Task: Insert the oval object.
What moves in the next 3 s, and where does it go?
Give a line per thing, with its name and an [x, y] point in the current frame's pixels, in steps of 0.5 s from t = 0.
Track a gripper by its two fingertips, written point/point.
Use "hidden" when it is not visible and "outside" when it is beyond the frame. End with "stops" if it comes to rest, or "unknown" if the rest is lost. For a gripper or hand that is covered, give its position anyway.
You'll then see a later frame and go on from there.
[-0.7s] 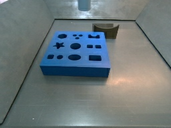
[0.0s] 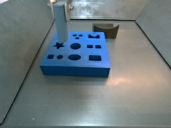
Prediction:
gray-blue oval peg: [61, 22] [59, 24] [62, 29] [66, 35] [66, 43] [74, 45] [73, 48]
gripper: [68, 19]/[56, 17] [65, 22]/[55, 19] [68, 29]/[61, 24] [69, 35]/[65, 29] [67, 45]/[68, 39] [73, 46]/[77, 40] [72, 53]/[76, 46]

